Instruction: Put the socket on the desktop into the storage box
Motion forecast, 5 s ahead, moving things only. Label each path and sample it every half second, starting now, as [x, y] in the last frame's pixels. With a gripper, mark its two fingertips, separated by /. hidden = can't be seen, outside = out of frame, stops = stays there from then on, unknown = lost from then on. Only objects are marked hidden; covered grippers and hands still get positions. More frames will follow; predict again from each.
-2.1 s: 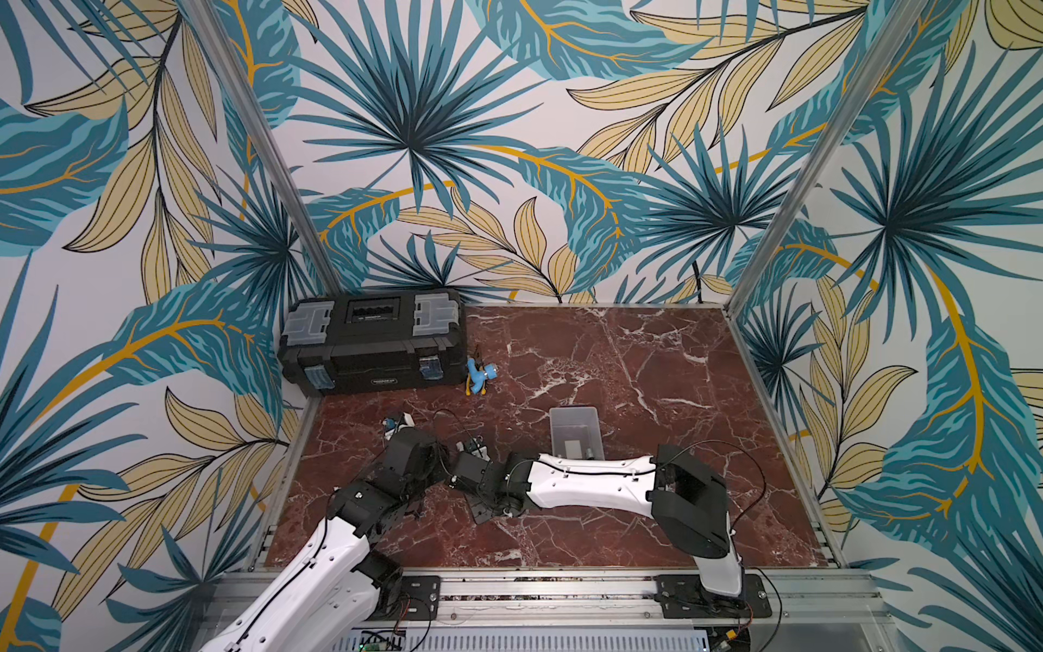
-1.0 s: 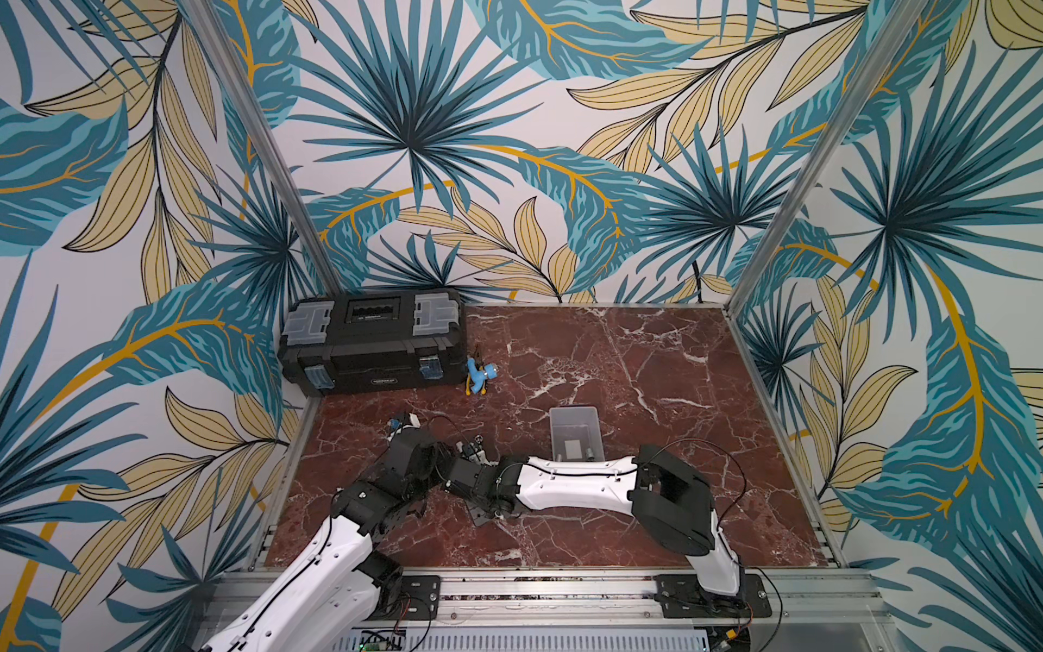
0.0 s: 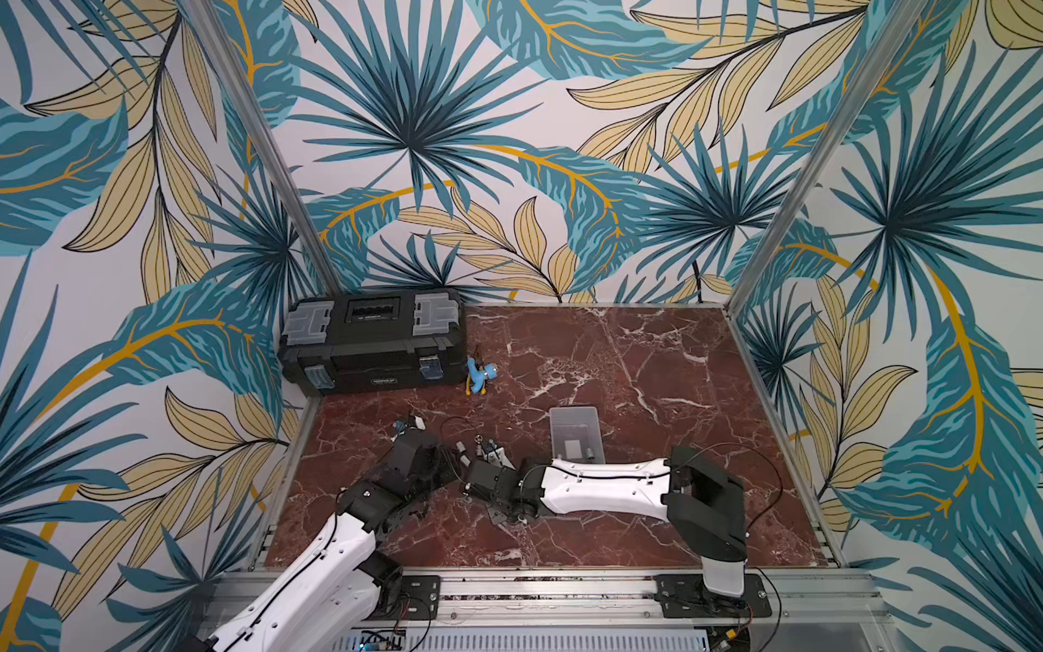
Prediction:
left gripper: [463, 474]/[456, 455] [482, 461]/[482, 442] [517, 471]/[526, 452] [529, 476]/[539, 461] [540, 485]/[548, 471] [542, 486]/[551, 473] [539, 486]/[547, 473] [528, 488]/[536, 473] [511, 491]/[518, 472] [498, 493]/[503, 472] [492, 492]/[497, 471]
right gripper: [494, 523]/[505, 517] [535, 478]/[531, 456] [570, 452]/[559, 432] [575, 444]/[564, 427] [581, 446]/[571, 431] [582, 451]/[574, 440] [582, 448]/[574, 437] [583, 450]/[577, 440] stops

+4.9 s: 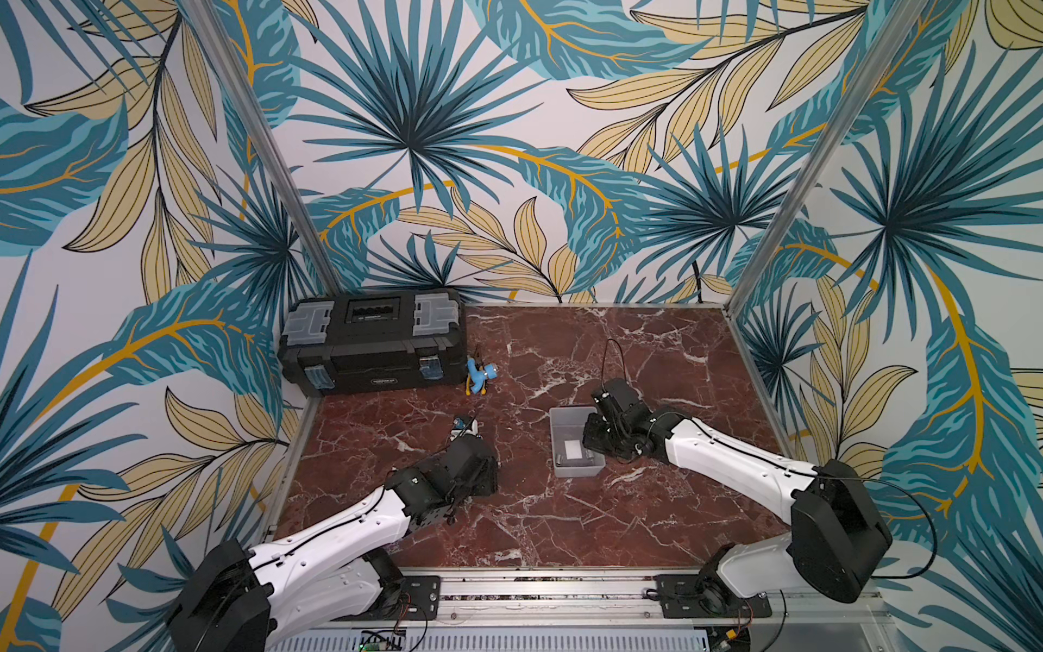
left gripper: [492, 492]/[497, 471] [493, 492]/[498, 471] [494, 493]/[499, 472] [494, 492]/[499, 471] [493, 485]/[499, 467] [492, 474]/[500, 465] [492, 471]/[502, 465] [491, 473]/[500, 466] [489, 473]/[499, 466] [483, 476]/[495, 468] [448, 506]/[458, 497]
right gripper: [588, 450]/[583, 440] [588, 450]/[583, 440] [586, 448]/[580, 437] [574, 446]/[568, 433] [561, 457]/[558, 440] [564, 458]/[560, 442] [564, 459]/[561, 443] [564, 460]/[561, 443] [558, 465]/[555, 448] [540, 477]/[537, 459] [496, 511]/[505, 503]

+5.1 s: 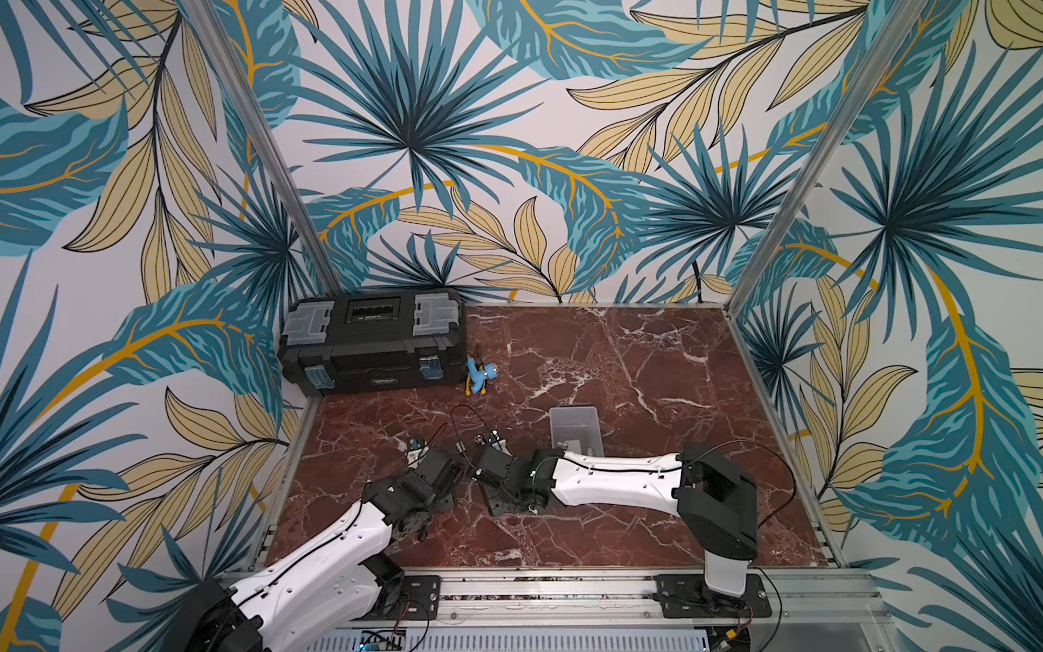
small metal socket: hidden hidden hidden [510, 450] [513, 450] [519, 450] [525, 450] [533, 450] [541, 448] stops
left gripper: [443, 510]/[453, 500] [440, 509]/[451, 499] [443, 509]/[455, 499] [432, 517]/[443, 507] [445, 497]/[458, 487] [457, 486]/[469, 477] [474, 455]/[487, 448] [477, 450]/[491, 444] [477, 443]/[492, 437] [442, 454]/[456, 444] [429, 456]/[442, 445]
right gripper: [491, 515]/[500, 509] [489, 536]/[500, 530] [497, 538]/[508, 531] [504, 525]/[512, 517] [543, 510]/[541, 494] [576, 489]/[574, 475] [579, 484]/[577, 470] [580, 486]/[579, 471] [582, 486]/[580, 471] [582, 484]/[580, 470] [579, 469]/[577, 455]

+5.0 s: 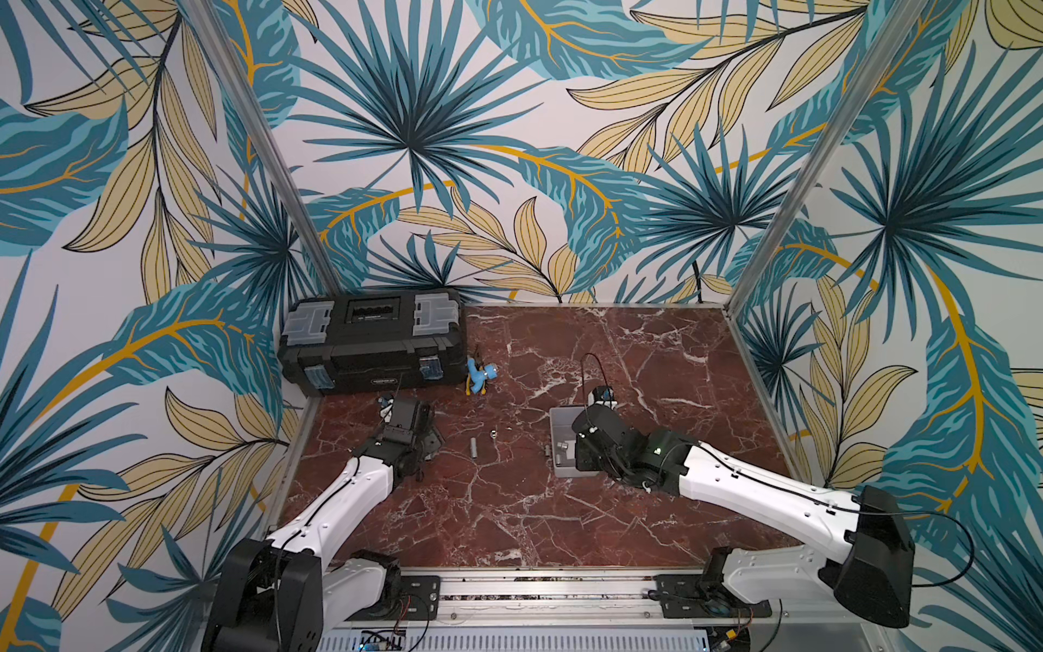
left gripper: [429, 456]/[442, 445] [435, 455]/[448, 443] [444, 456]/[455, 443] [475, 469]/[478, 448] [470, 472]/[475, 454] [443, 468]/[453, 456] [428, 466]/[441, 456] [428, 464]/[441, 454] [433, 462]/[446, 452] [459, 459]/[468, 443] [497, 454]/[505, 434]

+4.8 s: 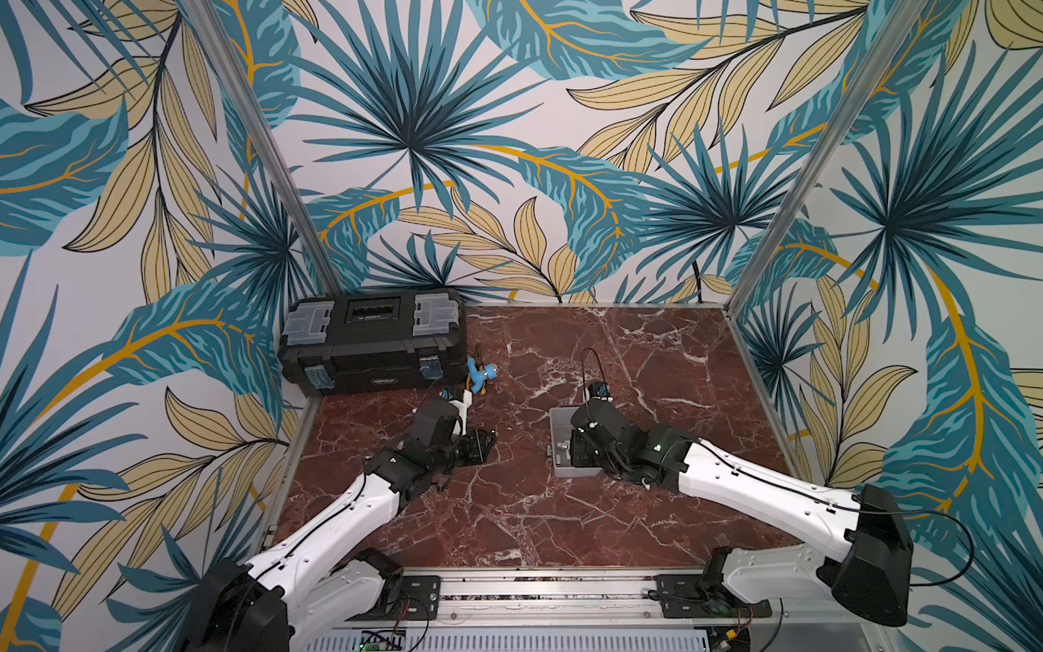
left gripper: [489, 455]/[495, 434] [510, 453]/[520, 435] [535, 454]/[544, 438] [560, 455]/[568, 440] [566, 455]/[574, 441] [571, 456]/[578, 443] [573, 458]/[579, 446] [572, 457]/[579, 447] [572, 456]/[579, 447] [571, 456]/[580, 448] [555, 460]/[565, 452]
right gripper: [574, 466]/[572, 452] [585, 460]/[583, 445] [591, 462]/[589, 448] stops

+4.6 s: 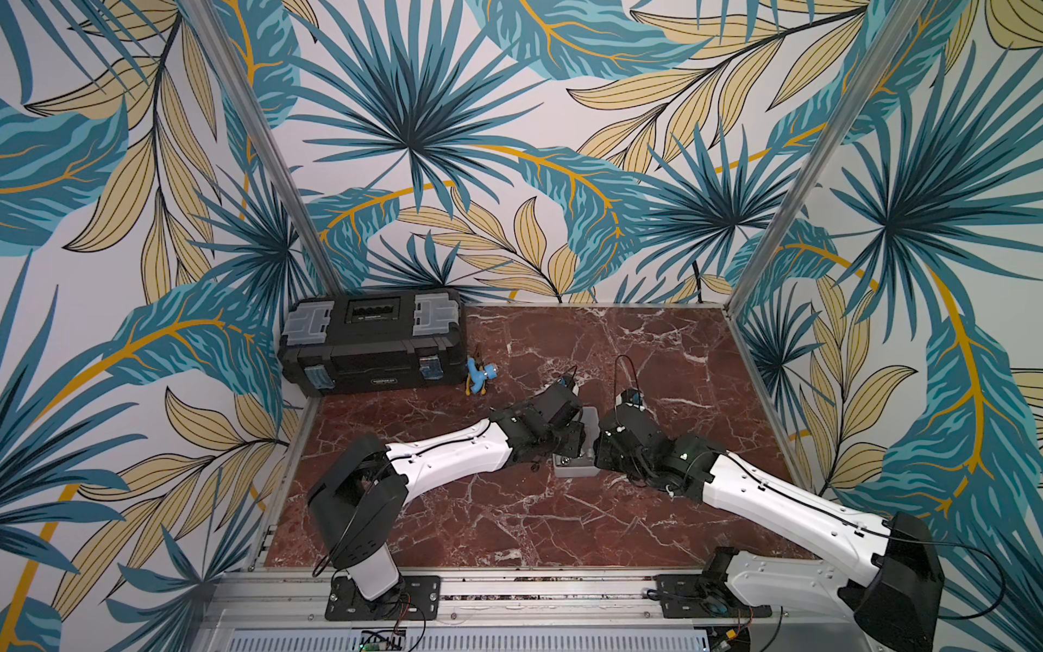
left gripper: [570, 456]/[580, 448] [551, 460]/[561, 453] [531, 465]/[541, 458] [525, 474]/[536, 469] [525, 476]/[537, 471] [526, 476]/[538, 471] [526, 475]/[537, 471] [525, 474]/[536, 469] [525, 475]/[535, 468] [528, 476]/[537, 457] [533, 474]/[548, 445]
right gripper: [596, 466]/[595, 452] [594, 467]/[592, 452] [592, 468]/[590, 453] [593, 469]/[592, 455] [593, 469]/[592, 454] [593, 468]/[592, 453] [593, 468]/[592, 453] [593, 468]/[592, 453] [592, 468]/[588, 451] [582, 459]/[573, 441] [569, 443]/[556, 427]

